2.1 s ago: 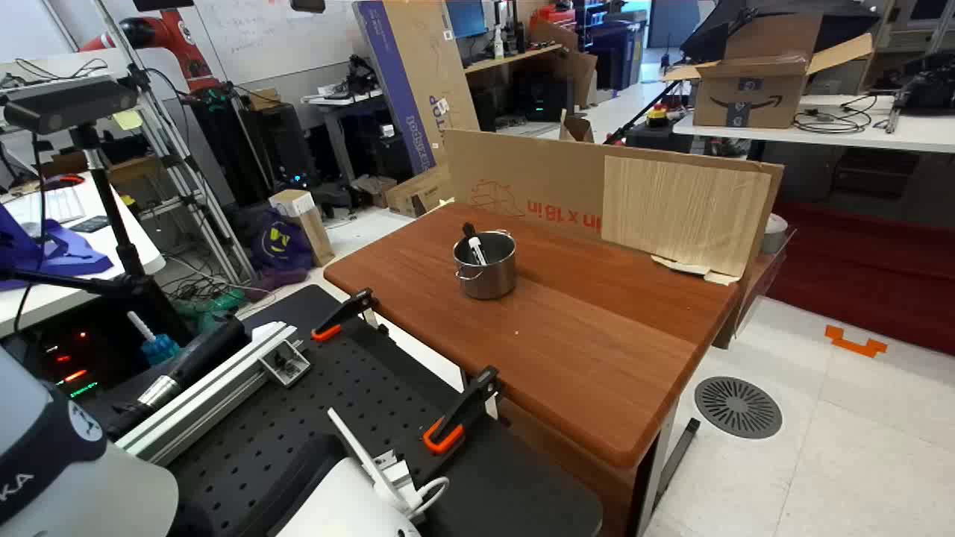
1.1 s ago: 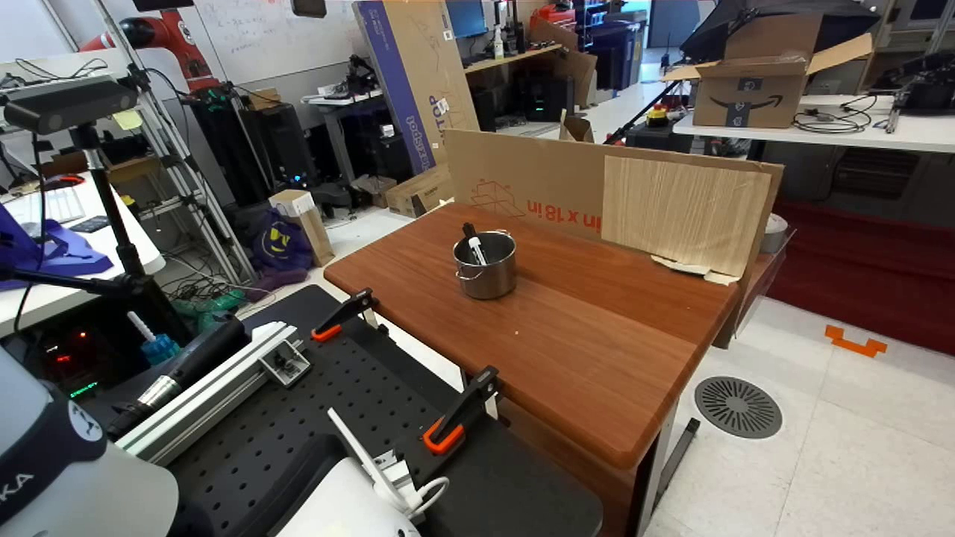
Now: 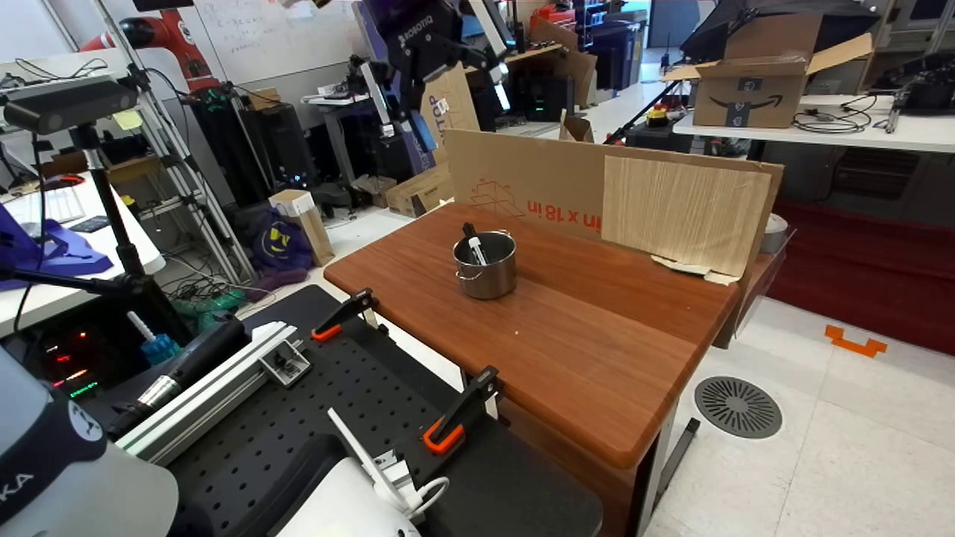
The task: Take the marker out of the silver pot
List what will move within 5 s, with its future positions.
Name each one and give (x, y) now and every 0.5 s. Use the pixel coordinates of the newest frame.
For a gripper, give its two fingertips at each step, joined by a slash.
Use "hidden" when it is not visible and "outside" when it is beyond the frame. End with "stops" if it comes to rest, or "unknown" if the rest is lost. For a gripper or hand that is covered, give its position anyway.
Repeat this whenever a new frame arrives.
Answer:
gripper: (502, 110)/(434, 146) (522, 129)/(464, 167) (500, 174)/(450, 205) (466, 217)/(420, 241) (491, 190)/(445, 214) (495, 195)/(447, 215) (494, 201)/(445, 219) (493, 208)/(443, 224) (491, 221)/(448, 233) (479, 230)/(465, 234) (478, 229)/(467, 231)

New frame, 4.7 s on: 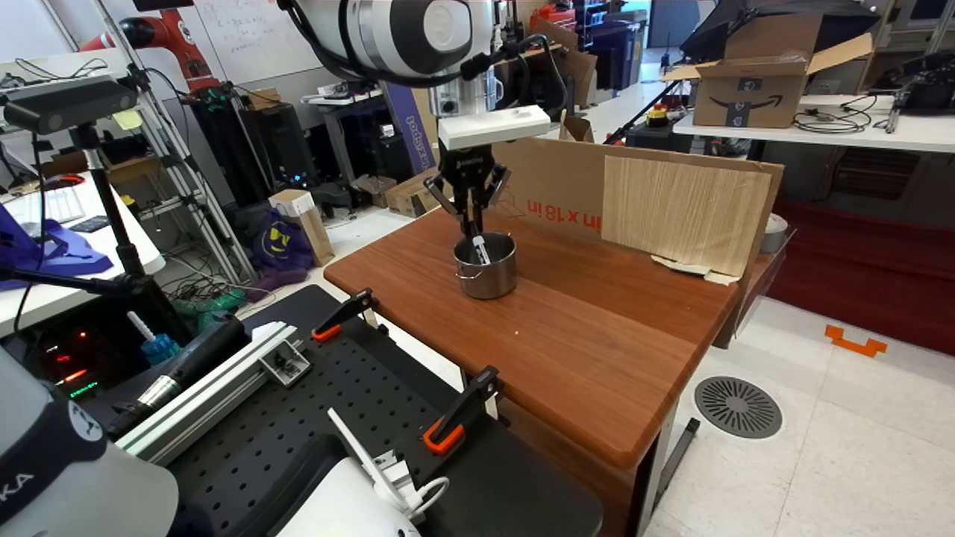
black and white marker: (482, 251) (481, 245) (474, 217) (467, 189) (440, 188) (442, 207) (443, 225) (445, 241) (445, 245) stops
gripper: (478, 230)/(468, 233) (477, 224)/(467, 227) (476, 186)/(466, 189) (460, 162)/(450, 166) (434, 162)/(425, 166) (443, 183)/(434, 186) (443, 206)/(434, 209) (444, 228)/(435, 230) (443, 236)/(434, 238) (454, 231)/(423, 239) (460, 224)/(419, 234)

